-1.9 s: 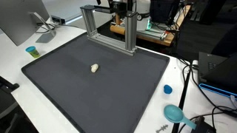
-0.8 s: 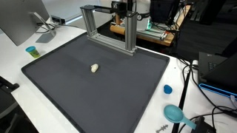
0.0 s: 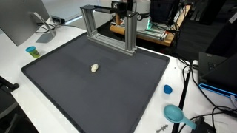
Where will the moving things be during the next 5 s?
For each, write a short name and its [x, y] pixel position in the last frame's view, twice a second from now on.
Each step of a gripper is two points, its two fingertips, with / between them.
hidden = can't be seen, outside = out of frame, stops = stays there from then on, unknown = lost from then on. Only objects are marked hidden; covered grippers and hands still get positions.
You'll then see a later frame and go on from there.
gripper: outside outside outside/[123, 0] outside/[122, 2] [111, 1]/[122, 3] outside/[123, 2] [111, 1]/[122, 3] [111, 2]/[122, 5] [113, 3]/[121, 5] stops

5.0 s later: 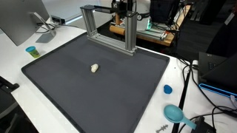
wooden roller with black grip block: [118, 20] [118, 19] [116, 18] [107, 15] [94, 18] [93, 28] [93, 40] [89, 51] [90, 56] stops
gripper: [114, 4]/[120, 6] [115, 4]/[121, 5] [114, 4]/[121, 5] outside/[113, 0] outside [90, 15]/[95, 18] [87, 18]/[93, 21] [82, 36]/[87, 39] [84, 43]/[90, 46] stops

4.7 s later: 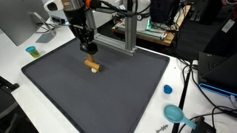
wooden roller with black grip block: [91, 57] [91, 57] [89, 57] [91, 53] [94, 50] [93, 56] [97, 55] [100, 53] [98, 52] [95, 54] [93, 58]
gripper: [84, 45]/[90, 47] [83, 45]/[88, 47] [82, 45]/[88, 48] [83, 36]/[90, 38] [88, 34]/[94, 37] [88, 43]/[93, 46] [89, 43]/[94, 46] [92, 43]/[98, 46] [91, 38]/[97, 40] [89, 42]/[95, 45] [85, 46]/[91, 49]

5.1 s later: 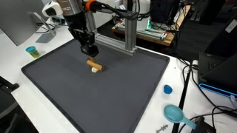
wooden roller with black grip block: [93, 59] [91, 60] [88, 62] [86, 63] [85, 61] [87, 59] [92, 58] [100, 54] [98, 53] [95, 56] [92, 58]
gripper: [84, 47]/[91, 50] [83, 48]/[89, 51] [80, 50]/[86, 52] [78, 53]/[84, 56] [75, 45]/[81, 47] [79, 46]/[85, 49] [83, 45]/[88, 48] [91, 44]/[96, 47] [90, 42]/[96, 44] [87, 44]/[93, 47] [84, 46]/[90, 49]

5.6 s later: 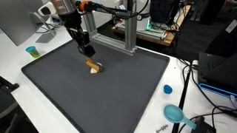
wooden roller with black grip block: [90, 59] [89, 60] [87, 61] [88, 59] [89, 57] [95, 54] [101, 51] [105, 42] [103, 31] [98, 32] [93, 34]
gripper: [82, 47]/[87, 50] [80, 48]/[85, 51] [79, 49]/[84, 52] [78, 49]/[83, 52] [83, 44]/[87, 47] [85, 44]/[89, 48] [94, 42]/[98, 45] [95, 30]/[101, 31] [96, 14]/[106, 13] [90, 18]/[100, 18] [90, 24]/[100, 23]

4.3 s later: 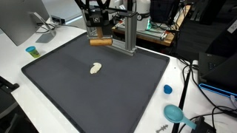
wooden roller with black grip block: [100, 32] [95, 33] [90, 35] [86, 36] [89, 45] [95, 56] [96, 60] [96, 60] [93, 59] [89, 58] [89, 58]
gripper: [91, 17]/[101, 17] [89, 22]/[99, 22] [88, 23]/[97, 21] [77, 23]/[86, 20] [82, 33]/[89, 29] [92, 47]/[97, 43] [94, 53]/[99, 48] [93, 53]/[99, 48] [90, 52]/[96, 48] [86, 52]/[92, 48] [85, 52]/[92, 48]

